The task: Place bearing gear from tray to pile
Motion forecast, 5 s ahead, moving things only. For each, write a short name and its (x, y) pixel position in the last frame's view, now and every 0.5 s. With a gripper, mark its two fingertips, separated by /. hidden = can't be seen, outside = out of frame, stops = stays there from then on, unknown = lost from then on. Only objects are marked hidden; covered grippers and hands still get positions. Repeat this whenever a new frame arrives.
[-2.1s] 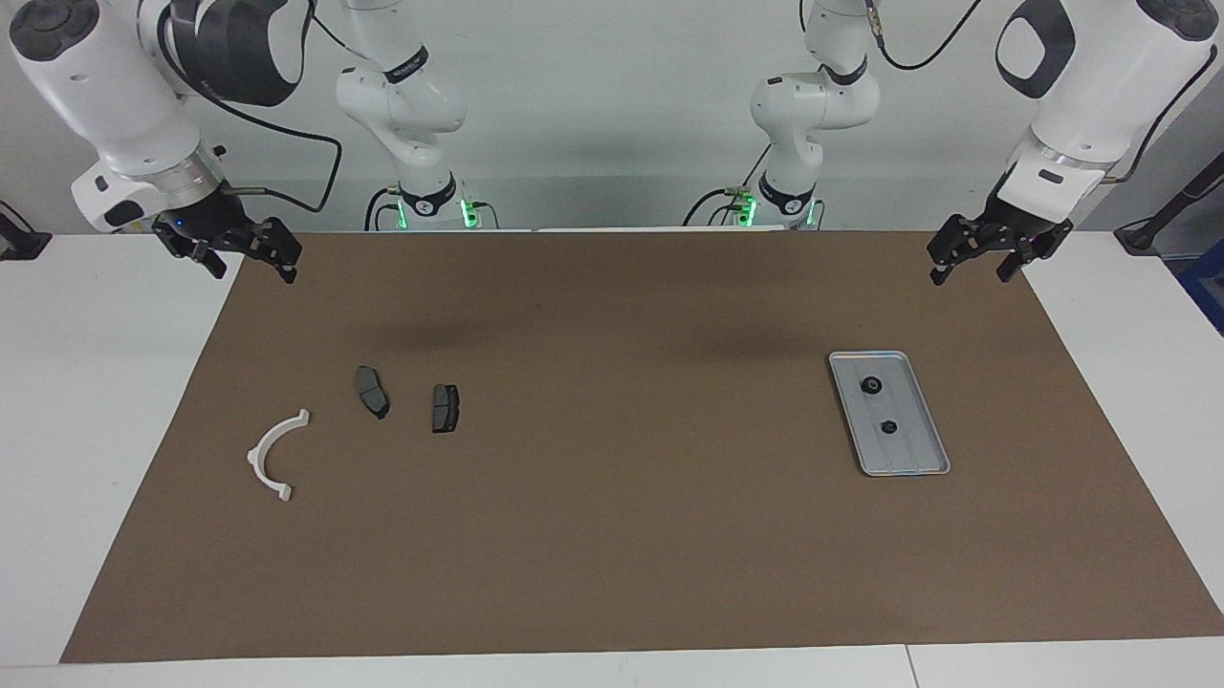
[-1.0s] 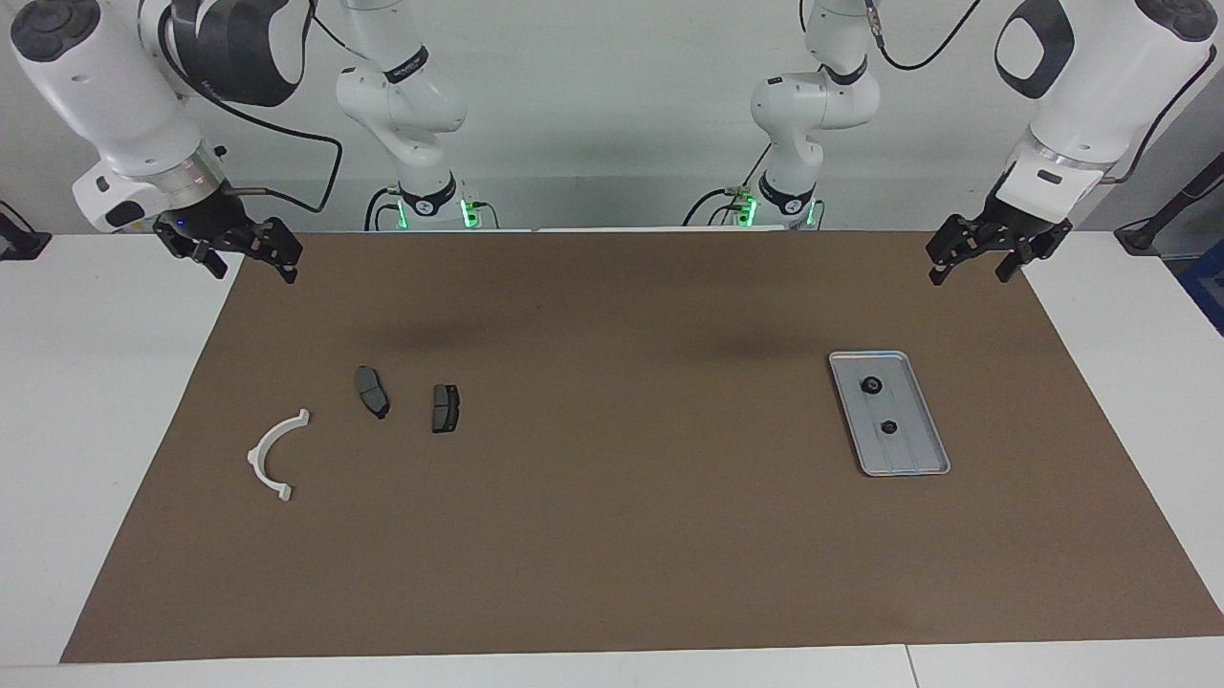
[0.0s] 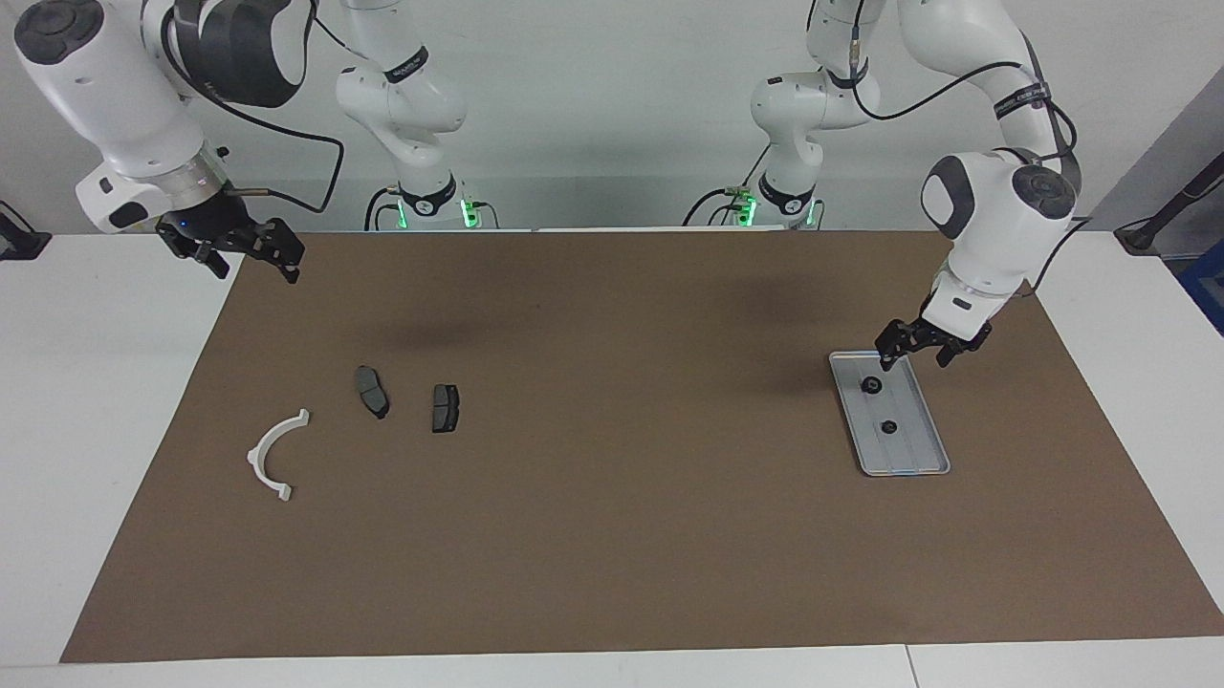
larger black bearing gear: (870, 384) (870, 384) (870, 384) (870, 384) (870, 384) (871, 385) (860, 388) (789, 398) (680, 399) (617, 402) (613, 406)
robot's left gripper: (889, 368)/(940, 364) (869, 386)/(913, 382) (860, 396)/(901, 392) (859, 396)/(898, 392) (858, 393)/(895, 390) (866, 394)/(883, 392) (866, 397)/(884, 395) (764, 406)/(782, 401) (639, 406)/(657, 399) (606, 408)/(624, 402) (610, 418)/(627, 411)

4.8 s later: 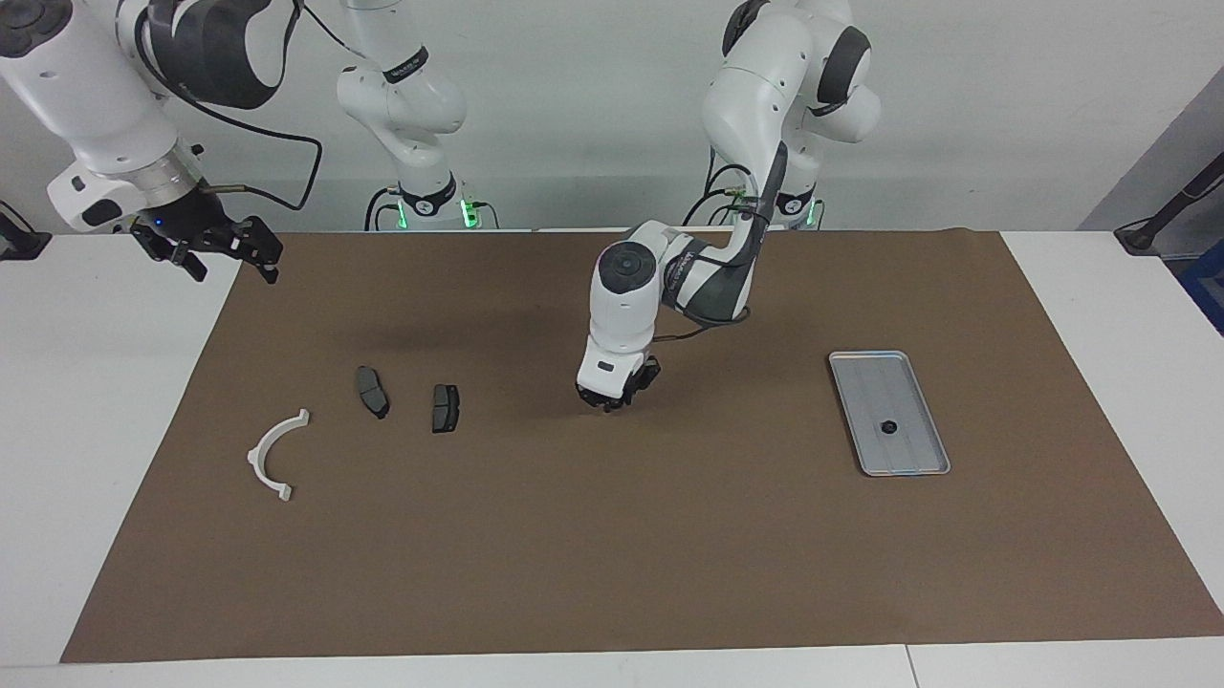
robot's left gripper: (608, 413)/(625, 406) (611, 418)/(628, 411) (609, 424)/(646, 408) (687, 428)/(735, 409) (803, 426)/(849, 418) (861, 440)/(899, 437) (883, 436)/(916, 433) (879, 430)/(910, 426) (877, 432)/(904, 429) stops
robot's right gripper: (204, 276)/(270, 278) (204, 281)/(270, 283) (202, 294)/(268, 296) (228, 301)/(297, 304) (375, 335)/(442, 341) (523, 367)/(585, 368) (575, 379)/(632, 378) (582, 397)/(638, 398) (596, 407)/(649, 410) stops

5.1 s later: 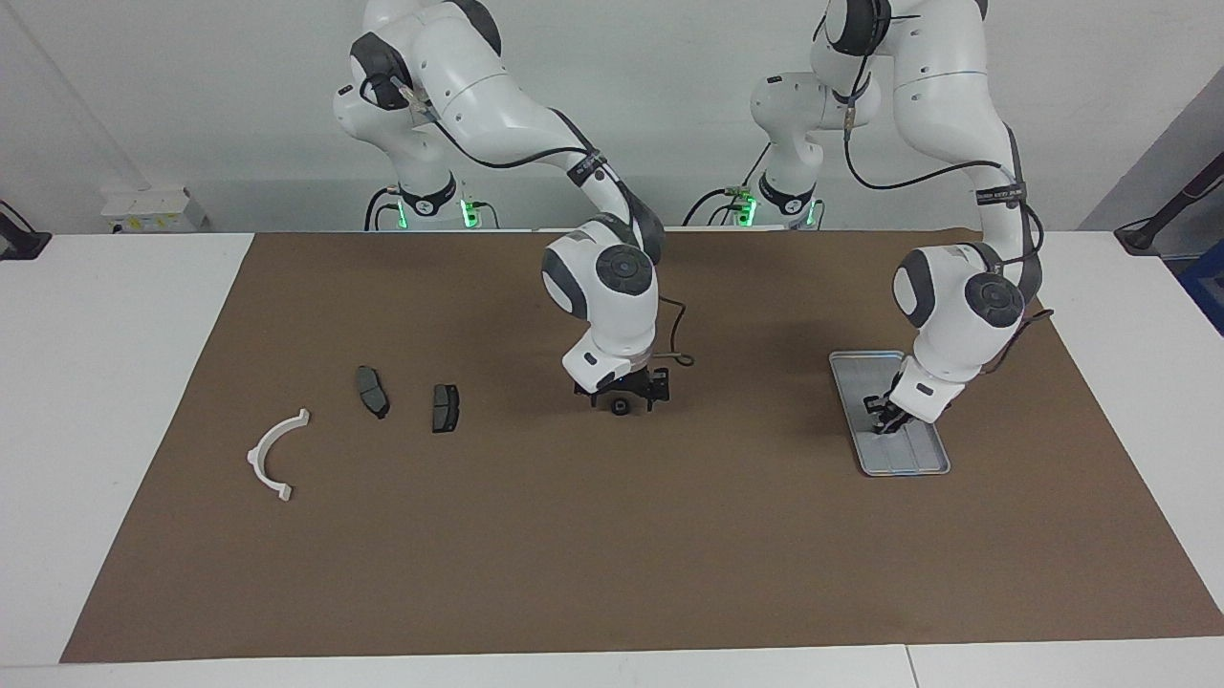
larger black bearing gear: (620, 405) (620, 405) (620, 405) (620, 405) (620, 405) (606, 405) (522, 413) (369, 432) (350, 442) (340, 449) (348, 453)
smaller black bearing gear: (887, 426) (893, 421) (896, 401) (895, 387) (885, 385) (877, 384) (824, 382) (694, 372) (623, 403) stops
robot's left gripper: (882, 431)/(894, 430) (892, 424)/(905, 423) (898, 402)/(912, 400) (896, 386)/(910, 384) (884, 386)/(897, 384) (881, 386)/(895, 384) (832, 386)/(845, 383) (689, 376)/(701, 372) (622, 408)/(634, 403) (617, 414)/(628, 410) (617, 417)/(631, 411)
robot's right gripper: (596, 404)/(647, 408) (593, 402)/(643, 406) (601, 398)/(641, 401) (607, 399)/(639, 401) (614, 402)/(630, 403) (607, 400)/(623, 401) (518, 404)/(537, 405) (354, 424)/(375, 421) (343, 436)/(362, 433) (333, 444)/(352, 441) (342, 451)/(360, 447)

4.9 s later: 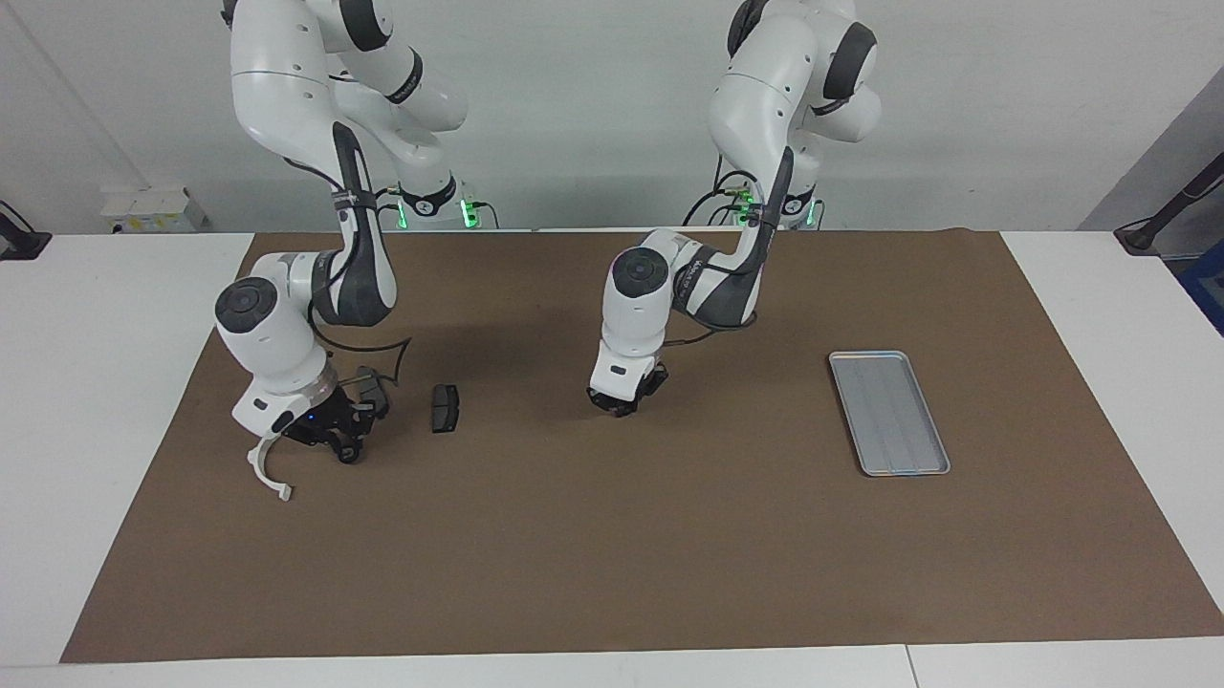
robot's left gripper: (617, 416)/(629, 411) (629, 427)/(670, 408) (811, 385)/(856, 358) (894, 296)/(944, 275) (916, 289)/(970, 274) stops
robot's right gripper: (340, 449)/(358, 445) (335, 449)/(368, 443) (295, 449)/(359, 437) (449, 440)/(512, 434) (602, 400)/(658, 399) (615, 414)/(669, 412) (600, 428)/(652, 426) (599, 418)/(650, 416) (600, 418)/(651, 416) (598, 418)/(647, 416) (611, 418)/(632, 417)

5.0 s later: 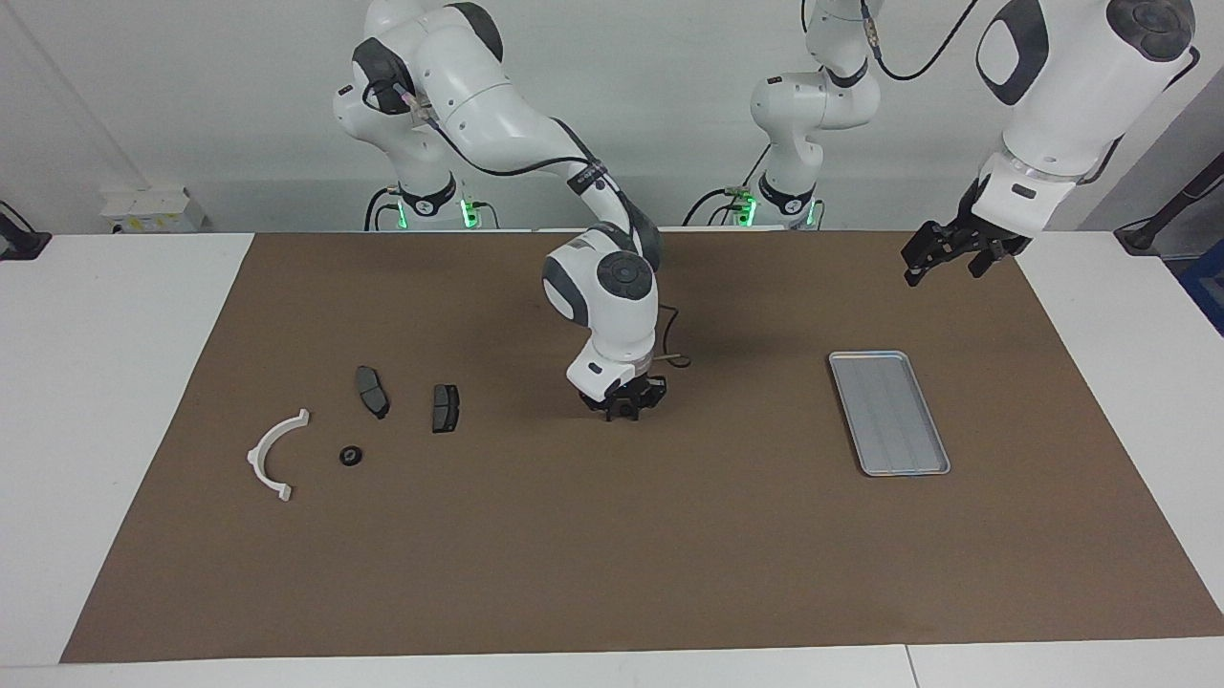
smaller black bearing gear: (625, 409) (614, 417) (431, 450) (399, 458) (396, 460) (399, 454) stops
robot's right gripper: (612, 418)/(631, 417) (577, 424)/(590, 424) (421, 451)/(436, 450) (391, 462)/(405, 460) (390, 465)/(404, 462) (387, 460)/(401, 458) (376, 454)/(417, 449) (235, 433)/(312, 430) (213, 303)/(285, 315) (240, 258)/(312, 261) (245, 259)/(314, 262)

